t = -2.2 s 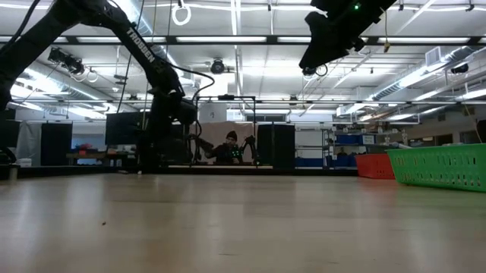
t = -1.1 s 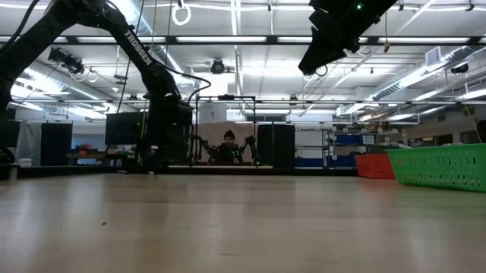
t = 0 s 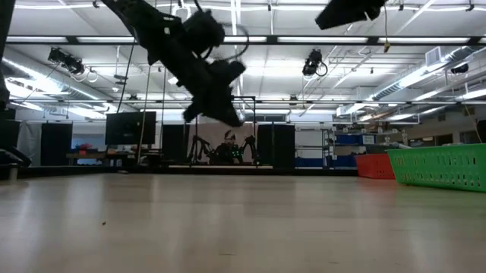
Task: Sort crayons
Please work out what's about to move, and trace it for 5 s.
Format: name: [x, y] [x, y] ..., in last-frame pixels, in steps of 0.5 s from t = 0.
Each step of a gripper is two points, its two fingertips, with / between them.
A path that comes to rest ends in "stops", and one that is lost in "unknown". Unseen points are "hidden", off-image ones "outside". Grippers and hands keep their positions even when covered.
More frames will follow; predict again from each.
grey crayon: [240, 115] [289, 42] hidden hidden hidden hidden hidden hidden hidden hidden hidden
robot's left gripper: [236, 128]/[238, 127] [289, 43]/[290, 40] [200, 1]/outside outside outside outside outside outside [35, 97]/[40, 99] [169, 118]/[178, 118] [149, 146]/[159, 146]
robot's right gripper: [318, 28]/[322, 32] [303, 27]/[306, 35] outside outside outside/[274, 5] [265, 4]/[272, 9] [270, 16]/[277, 19] [297, 18]/[305, 17] outside outside [320, 7]/[328, 4]

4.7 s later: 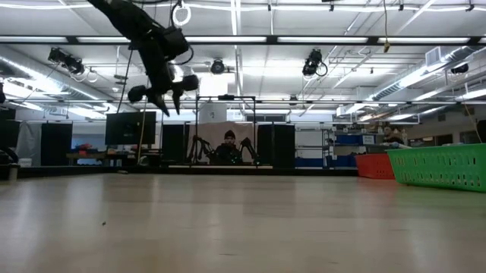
pink crayon: [123, 172] [123, 172] [123, 172] [123, 172] [123, 172] [124, 172] [141, 167] [169, 159] [190, 151] [204, 143] [202, 145]
robot's left gripper: [171, 115]/[180, 113] [141, 156]/[151, 156] [133, 158]/[144, 160] [125, 173]/[136, 173] [119, 173]/[130, 173] [119, 172]/[128, 172] [131, 175]/[134, 175] [165, 158]/[169, 158] [180, 151]/[184, 151] [190, 144]/[191, 145] [180, 145]/[181, 147]
robot's right gripper: outside [319, 6]/[327, 4] [320, 12]/[328, 9] [319, 12]/[327, 10] [317, 11]/[325, 10] [318, 13]/[325, 11] [318, 13]/[325, 11] [316, 9]/[323, 8] [313, 5]/[319, 5] [279, 27]/[275, 33] [238, 95]/[231, 98]

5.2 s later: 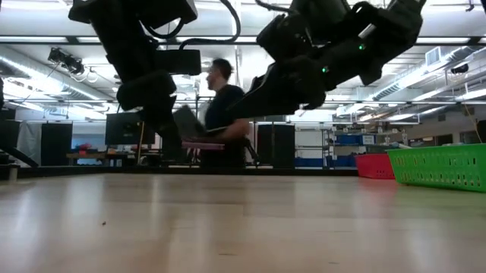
pink crayon: [200, 146] [204, 164] [206, 163] [208, 162] [209, 162] [209, 162] [221, 154] [284, 111] hidden hidden hidden
robot's left gripper: [180, 145]/[181, 146] [183, 163]/[182, 164] [188, 160]/[187, 162] [187, 161]/[186, 163] [187, 161]/[187, 163] [188, 161]/[188, 162] [180, 130]/[178, 132] [128, 87]/[129, 89] [179, 61]/[184, 60] [193, 36]/[197, 37] [194, 37]/[200, 38]
robot's right gripper: [226, 109]/[222, 109] [215, 120]/[213, 120] [205, 148]/[205, 148] [201, 158]/[204, 157] [204, 164]/[206, 163] [205, 164]/[206, 164] [207, 166]/[207, 165] [261, 123]/[262, 122] [362, 118]/[365, 117] [381, 159]/[383, 158] [365, 146]/[377, 140]

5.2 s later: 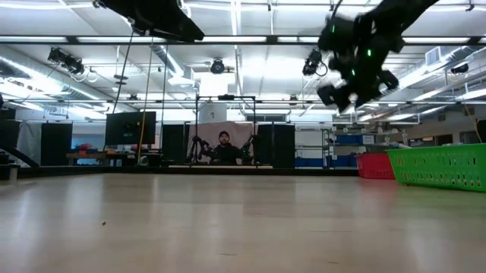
robot's left gripper: [195, 38]/[203, 36] [179, 68]/[184, 66] [151, 38]/[148, 29] [120, 10]/outside [107, 9]/outside [115, 11]/outside [121, 23]/[111, 12] stops
robot's right gripper: [345, 119]/[359, 115] [283, 74]/[293, 73] [273, 58]/[282, 61] [259, 47]/[264, 55] [274, 13]/[275, 24] [285, 8]/[284, 20] outside/[309, 15] [355, 36]/[346, 49] [358, 37]/[357, 37] [369, 71]/[369, 71] [378, 67]/[378, 67]

